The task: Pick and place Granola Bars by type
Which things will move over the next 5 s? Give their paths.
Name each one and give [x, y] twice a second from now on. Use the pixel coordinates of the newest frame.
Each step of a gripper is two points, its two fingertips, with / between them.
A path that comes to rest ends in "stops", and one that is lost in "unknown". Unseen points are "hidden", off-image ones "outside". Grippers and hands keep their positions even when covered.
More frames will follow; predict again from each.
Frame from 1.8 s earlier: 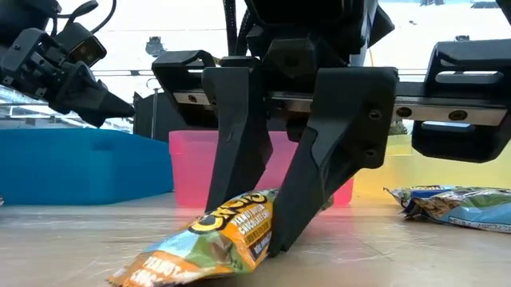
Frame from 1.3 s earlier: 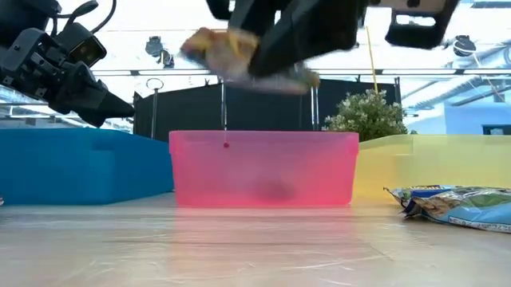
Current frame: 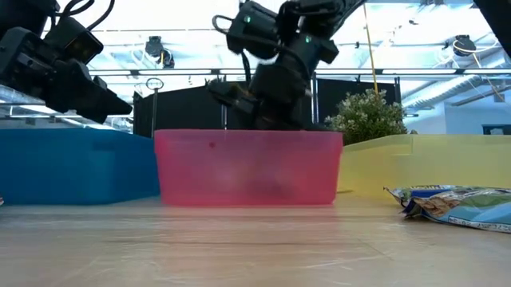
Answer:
pink plastic bin: [248, 167] [240, 168] [236, 168] stops
robot's left gripper: [132, 109]/[128, 107] [130, 108]/[127, 106] [129, 111]/[125, 109] [118, 98]/[113, 95] [127, 80]/[123, 78] [134, 65]/[131, 63] [138, 71]/[136, 68] [135, 66]/[133, 63] [131, 64]/[129, 60] [84, 31]/[83, 30] outside
robot's right gripper: [250, 164]/[243, 160] [258, 169]/[241, 160] [260, 128]/[244, 117] [316, 69]/[311, 70] [358, 51]/[358, 51] [376, 47]/[376, 47] [369, 38]/[369, 38] [377, 40]/[377, 40] [387, 37]/[387, 37] stops

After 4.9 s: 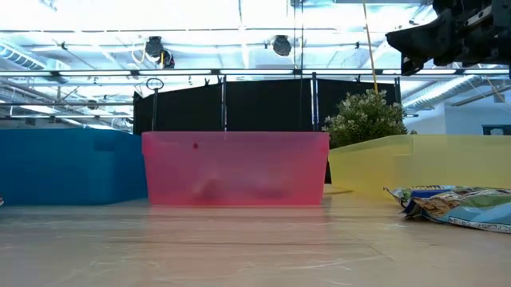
red and blue granola bar: hidden hidden hidden hidden hidden hidden hidden [105, 57] [104, 87] [110, 111] [101, 120]
robot's left gripper: outside outside outside outside outside outside outside [83, 40]/[75, 40] [115, 111]/[109, 111] [136, 124]/[136, 126] [102, 129]/[106, 130]
robot's right gripper: [388, 38]/[388, 38] [388, 33]/[388, 33] [388, 36]/[388, 36] [388, 40]/[388, 40] [388, 40]/[388, 40] [388, 40]/[388, 40] [382, 53]/[382, 53] [375, 57]/[375, 57] [373, 61]/[373, 61] [373, 58]/[373, 58] [394, 12]/[394, 12]

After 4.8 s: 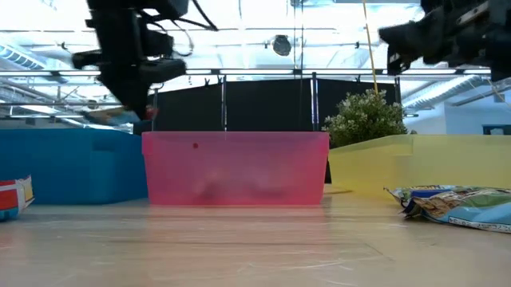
red and blue granola bar: [11, 199] [11, 199] [11, 199] [11, 199] [11, 199] [11, 199] [11, 199] [11, 199] [11, 199] [11, 201] [57, 108]
robot's left gripper: [136, 118]/[140, 119] [81, 148]/[87, 149] [87, 162]/[96, 163] [115, 138]/[128, 140] [172, 30]/[160, 3] [65, 122]/[4, 107] outside [39, 151]/outside [37, 202]/outside outside [85, 130]/[53, 130]
robot's right gripper: [379, 34]/[379, 34] [400, 5]/[400, 5] [400, 6]/[400, 6] [400, 6]/[400, 6] [400, 8]/[400, 8] [398, 12]/[398, 12] [398, 15]/[398, 15] stops

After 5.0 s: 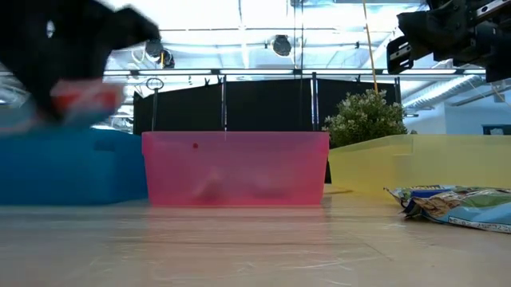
red and blue granola bar: [57, 108] [118, 46] [80, 99] hidden hidden hidden hidden hidden hidden hidden hidden
robot's left gripper: [85, 130]/[53, 130] [147, 46]/[151, 48] [101, 115]/[111, 113] [106, 159]/[116, 158] [101, 166]/[110, 165] [109, 160]/[117, 160] [99, 162]/[124, 160] [161, 30]/[166, 4] [67, 21]/outside outside outside
robot's right gripper: [398, 18]/[398, 18] [398, 20]/[398, 20] [398, 18]/[398, 18] [398, 18]/[398, 18] [398, 18]/[398, 18] [398, 18]/[398, 18] [398, 18]/[398, 18] [398, 19]/[398, 19] [398, 29]/[398, 29] [398, 33]/[398, 33] [398, 33]/[398, 33]

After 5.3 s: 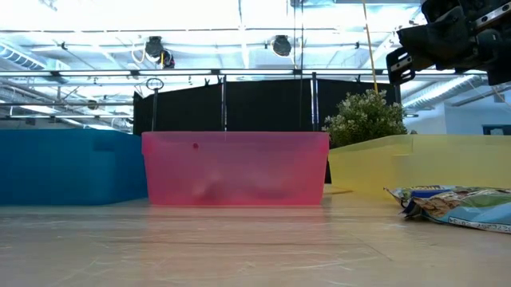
red and blue granola bar: hidden hidden [30, 54] [94, 58] hidden hidden hidden hidden hidden hidden hidden
robot's left gripper: outside outside [7, 70]/outside [77, 87]/[87, 84] [72, 165]/[82, 164] [73, 176]/[87, 174] [67, 176]/[93, 169] [144, 103]/[155, 81] outside outside outside
robot's right gripper: [398, 33]/[398, 33] [398, 33]/[398, 33] [398, 33]/[398, 33] [398, 33]/[398, 33] [398, 33]/[398, 33] [398, 33]/[398, 33] [398, 33]/[398, 33] [398, 33]/[398, 33] [397, 33]/[397, 33] [385, 42]/[385, 42] [381, 37]/[381, 37]

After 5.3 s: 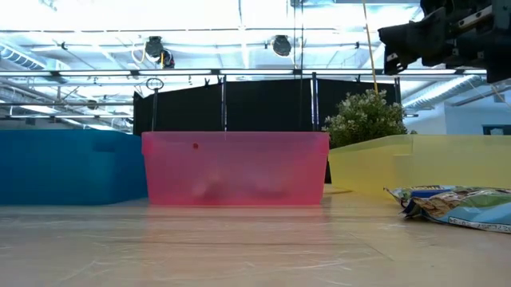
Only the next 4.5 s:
robot's left gripper: outside outside [104, 20]/[104, 20] [111, 32]/[111, 32] [125, 35]/[125, 36] [123, 24]/[122, 24] [125, 32]/[124, 32] [126, 34]/[124, 34] stops
robot's right gripper: [380, 32]/[380, 32] [373, 30]/[373, 30] [369, 27]/[369, 27] [359, 53]/[359, 53] [383, 21]/[383, 21] outside outside outside outside outside

